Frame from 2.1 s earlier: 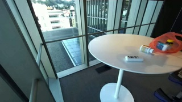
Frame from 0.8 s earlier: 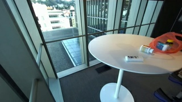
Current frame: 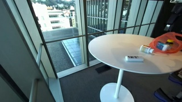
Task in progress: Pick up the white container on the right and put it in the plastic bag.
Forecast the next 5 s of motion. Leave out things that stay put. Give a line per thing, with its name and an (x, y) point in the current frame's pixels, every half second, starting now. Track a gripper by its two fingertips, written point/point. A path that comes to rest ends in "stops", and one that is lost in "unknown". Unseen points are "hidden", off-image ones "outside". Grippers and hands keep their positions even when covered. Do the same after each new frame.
white pill bottle: (146, 50) (146, 50) (146, 50) (146, 50) (146, 50) (146, 50) (146, 50) (146, 49) (146, 47) (146, 41) (156, 37)
gripper: (169, 31)/(166, 31) (166, 32)/(163, 33) (160, 35)/(157, 36) (155, 39)/(151, 40) (151, 43)/(147, 45) (150, 45)/(147, 47) (150, 46)/(146, 48) (148, 48)/(146, 49) (148, 46)/(145, 48) (148, 39)/(146, 41) (158, 34)/(155, 35)

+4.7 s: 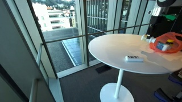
white pill bottle: (148, 39) (159, 35) (170, 33) (176, 33) (179, 33) (177, 34) (175, 36) (175, 39) (175, 43) (175, 45) (174, 47)
gripper: (150, 37)/(148, 39) (163, 32)/(160, 33) (173, 32)/(169, 32) (181, 33)/(177, 33) outside/(180, 33) (181, 33)/(176, 33) (178, 35)/(174, 35) (178, 38)/(174, 38) (179, 42)/(175, 42) (179, 44)/(175, 44) (179, 41)/(172, 41)

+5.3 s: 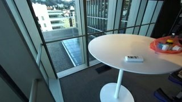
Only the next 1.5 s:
gripper: (179, 38)/(172, 38) (176, 32)/(171, 32) (172, 30)/(167, 30) (174, 24)/(168, 25)

